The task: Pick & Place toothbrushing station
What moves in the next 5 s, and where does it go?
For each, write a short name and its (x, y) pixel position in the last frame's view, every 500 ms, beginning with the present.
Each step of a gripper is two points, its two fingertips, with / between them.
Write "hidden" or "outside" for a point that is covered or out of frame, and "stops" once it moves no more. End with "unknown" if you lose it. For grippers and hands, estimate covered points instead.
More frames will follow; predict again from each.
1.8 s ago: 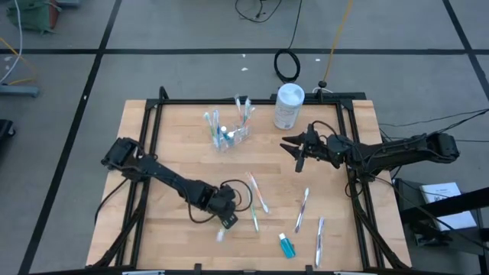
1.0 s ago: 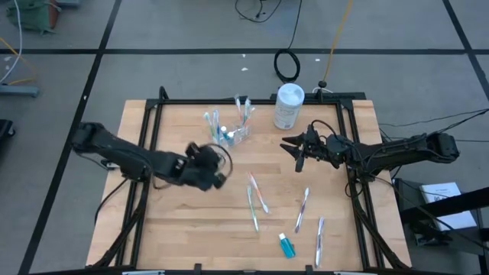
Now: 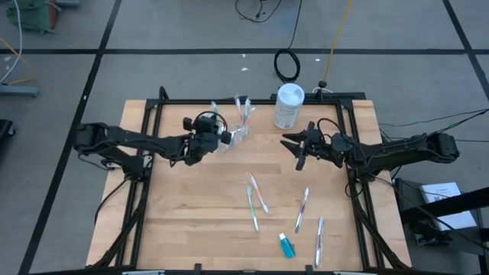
robot's left gripper: (216, 115)/(216, 115) (217, 125)/(217, 125) (219, 129)/(220, 129) (221, 131)/(222, 131) (221, 130)/(225, 133) (220, 130)/(227, 135) (228, 146)/(234, 153) (240, 154)/(243, 162) (238, 156)/(240, 164) stops
robot's right gripper: (281, 140)/(283, 135) (281, 139)/(283, 134) (281, 140)/(283, 135) (280, 142)/(282, 137) (280, 142)/(282, 137) (280, 142)/(282, 137) (280, 145)/(281, 141) (263, 179)/(264, 173) (265, 243)/(267, 237) (290, 242)/(294, 239) (280, 239)/(283, 234)

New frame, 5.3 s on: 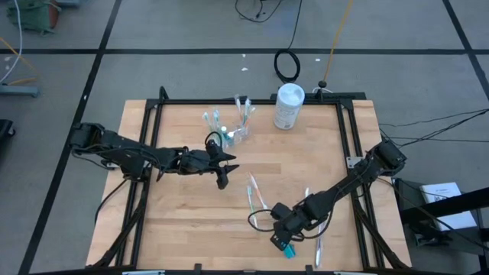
small blue mouthwash bottle: (287, 246) (287, 246) (287, 247) (282, 246) (277, 234) hidden hidden hidden hidden (251, 204) (251, 205)
robot's left gripper: (236, 157)/(239, 165) (236, 157)/(239, 165) (236, 157)/(239, 165) (236, 157)/(239, 165) (236, 157)/(239, 165) (240, 170)/(239, 179) (237, 187)/(236, 197) (248, 196)/(246, 208) (249, 200)/(247, 211) stops
robot's right gripper: (279, 239)/(285, 232) (277, 248)/(284, 239) (278, 250)/(281, 240) (276, 244)/(278, 239) (270, 235)/(271, 231) (269, 227)/(270, 222) (264, 217)/(264, 212) (255, 213)/(255, 208) (248, 208)/(249, 203) stops

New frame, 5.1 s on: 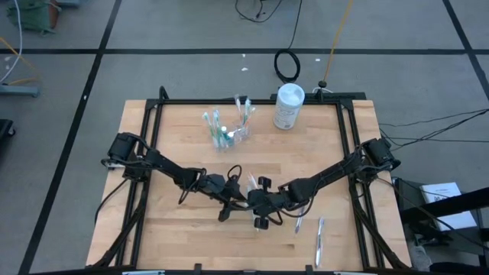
small blue mouthwash bottle: (251, 205) (251, 204) (251, 203) (251, 201) (253, 198) (256, 195) (245, 155) (234, 123) (231, 123) stops
robot's left gripper: (248, 203)/(246, 210) (248, 202)/(247, 207) (249, 202)/(247, 209) (249, 200)/(248, 204) (249, 199)/(249, 203) (249, 196)/(249, 200) (238, 154)/(239, 159) (222, 118)/(225, 122) (224, 124)/(226, 129) (222, 123)/(224, 127) (222, 121)/(224, 126)
robot's right gripper: (248, 207)/(248, 202) (248, 207)/(249, 202) (249, 207)/(249, 202) (249, 205)/(250, 200) (250, 207)/(251, 198) (260, 202)/(261, 191) (266, 178)/(268, 168) stops

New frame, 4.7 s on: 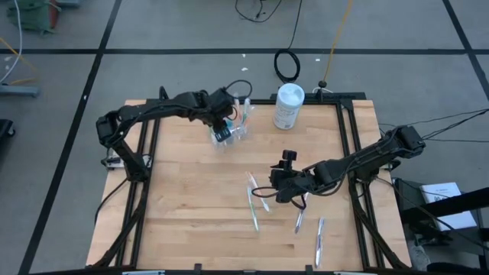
robot's left gripper: (222, 121)/(224, 126) (223, 123)/(225, 129) (222, 121)/(225, 128) (219, 120)/(222, 128) (215, 117)/(218, 124) (228, 141)/(230, 148) (236, 152)/(237, 160) (235, 160)/(236, 168) stops
robot's right gripper: (270, 176)/(271, 167) (267, 176)/(268, 168) (266, 177)/(268, 168) (265, 177)/(267, 168) (261, 177)/(263, 168) (262, 178)/(265, 169) (259, 191)/(261, 183) (290, 206)/(294, 202) (307, 205)/(314, 202) (301, 202)/(308, 199) (303, 198)/(309, 196)

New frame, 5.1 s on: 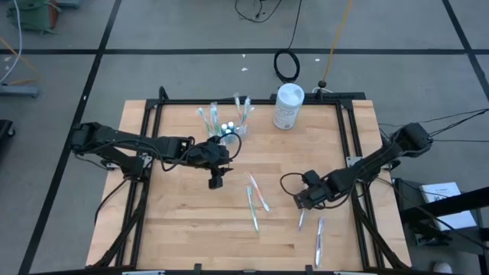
purple and white toothbrush: (303, 208) (296, 199) (269, 156) (242, 113) (242, 113) (240, 119) (236, 119) stops
purple and white toothbrush: (319, 241) (335, 243) stops
robot's left gripper: (233, 160)/(233, 168) (212, 143)/(215, 150) (201, 129)/(206, 136) (201, 130)/(205, 138) (199, 136)/(203, 143) (199, 137)/(204, 143) (203, 145)/(208, 152) (210, 154)/(215, 160) (235, 183)/(239, 188) (244, 193)/(249, 196) (246, 192)/(251, 195)
robot's right gripper: (304, 198)/(308, 196) (291, 189)/(292, 189) (261, 135)/(261, 135) (239, 107)/(240, 107) (239, 110)/(240, 110) (238, 115)/(240, 112) (238, 121)/(242, 115) (250, 137)/(254, 129) (274, 179)/(276, 170) (287, 190)/(288, 182) (285, 189)/(286, 181)

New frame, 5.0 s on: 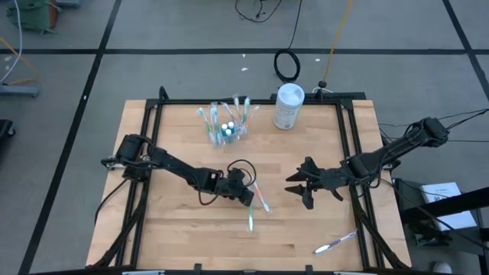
green and white toothbrush: (251, 209) (249, 205) (241, 201) (221, 145) (213, 122) (214, 122) (216, 125) (218, 127) stops
robot's left gripper: (246, 192)/(251, 195) (246, 187)/(249, 189) (249, 187)/(249, 187) (233, 134)/(233, 134) (207, 111)/(208, 111) (213, 113)/(214, 113) (219, 121)/(220, 121) (218, 124)/(219, 124) (213, 122)/(220, 126) (215, 123)/(221, 131) (222, 134)/(226, 142)
robot's right gripper: (285, 189)/(286, 181) (285, 189)/(286, 181) (285, 189)/(286, 181) (285, 189)/(286, 181) (285, 189)/(285, 181) (286, 189)/(287, 182) (285, 185)/(286, 177) (276, 179)/(279, 172) (263, 171)/(267, 165) (258, 174)/(261, 167) (259, 201)/(260, 193)

